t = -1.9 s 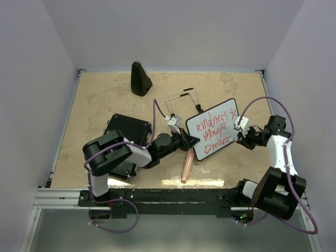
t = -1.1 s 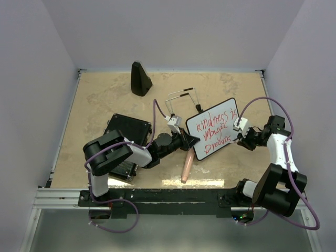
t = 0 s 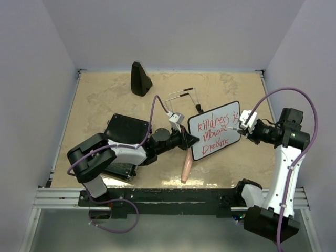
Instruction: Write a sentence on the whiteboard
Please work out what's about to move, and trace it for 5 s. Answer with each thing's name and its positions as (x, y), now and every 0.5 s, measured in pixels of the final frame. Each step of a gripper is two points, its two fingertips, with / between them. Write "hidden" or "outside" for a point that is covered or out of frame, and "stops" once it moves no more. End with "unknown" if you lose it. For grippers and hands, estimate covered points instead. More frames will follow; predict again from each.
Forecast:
small whiteboard: (215, 130) (216, 110) (196, 90) (184, 88) (182, 93) (183, 93) (181, 95) (179, 96) stops
white marker pen: (242, 131) (233, 129) (228, 129) (224, 128) (220, 126) stops
robot's left gripper: (198, 138)/(199, 138) (198, 120)/(198, 120) (178, 98)/(178, 98) (163, 96)/(163, 96) (165, 102)/(165, 102) (165, 100)/(165, 100) (163, 102)/(164, 103) (159, 104)/(162, 106) (154, 102)/(162, 105) (146, 96)/(158, 100) (136, 97)/(152, 99)
robot's right gripper: (239, 130)/(239, 128) (231, 130)/(232, 128) (228, 128)/(229, 126) (224, 129)/(224, 127) (218, 126)/(219, 125) stops

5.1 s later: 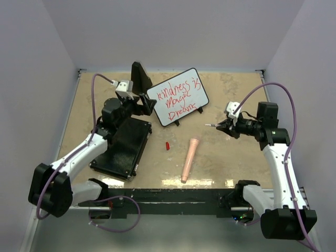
robot's left gripper: (139, 98)/(155, 101) (161, 140)/(178, 145) (162, 146)/(175, 151) (163, 144)/(170, 146) (165, 146)/(169, 147) (167, 144)/(170, 145) (168, 144)/(171, 146) (168, 144)/(170, 146) (168, 145)/(170, 146) (172, 144)/(174, 145) (174, 144)/(176, 145)

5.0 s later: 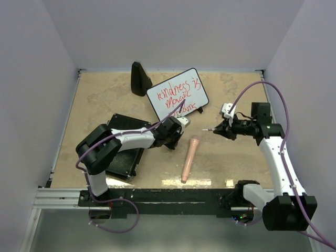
white marker pen: (215, 130) (211, 131) (205, 133) (200, 137) (195, 140) (193, 142) stops
robot's left gripper: (174, 144)/(176, 145) (174, 148)/(175, 149) (175, 148)/(176, 149) (176, 148)/(176, 150) (176, 148)/(177, 150) (177, 149)/(178, 151) (178, 149)/(179, 151) (179, 149)/(179, 151) (179, 149)/(180, 151) stops
robot's right gripper: (214, 130)/(214, 129) (209, 131)/(209, 130) (203, 133)/(204, 132) (196, 138)/(196, 137) (193, 142)/(193, 141) (192, 143)/(192, 141) (192, 142)/(192, 141) (192, 143)/(192, 142) (190, 144)/(190, 143) stops

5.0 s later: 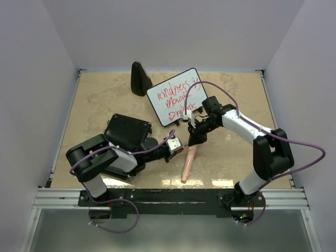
white marker pen: (190, 142) (187, 143) (185, 143) (184, 142) (193, 136) (217, 122) (220, 128) (223, 134) (225, 139) stops
red marker cap: (180, 150) (179, 152) hidden hidden (185, 140) (208, 124) (211, 126) (213, 130) (215, 132) stops
robot's left gripper: (182, 148)/(182, 150) (180, 150)/(181, 152) (180, 150)/(181, 152) (178, 148)/(179, 150) (173, 135)/(181, 147) (151, 113)/(167, 124) (147, 123)/(163, 131) (128, 112)/(143, 113) (127, 108)/(142, 111) (124, 107)/(140, 110) (124, 109)/(140, 111)
robot's right gripper: (188, 144)/(188, 143) (185, 147)/(185, 146) (184, 147)/(184, 146) (183, 146)/(183, 144) (187, 136)/(187, 135) (215, 122)/(215, 120) (219, 129)/(223, 123) (226, 113)/(234, 104) (228, 104)/(240, 93) (228, 99)/(243, 87) (238, 86)/(258, 81)

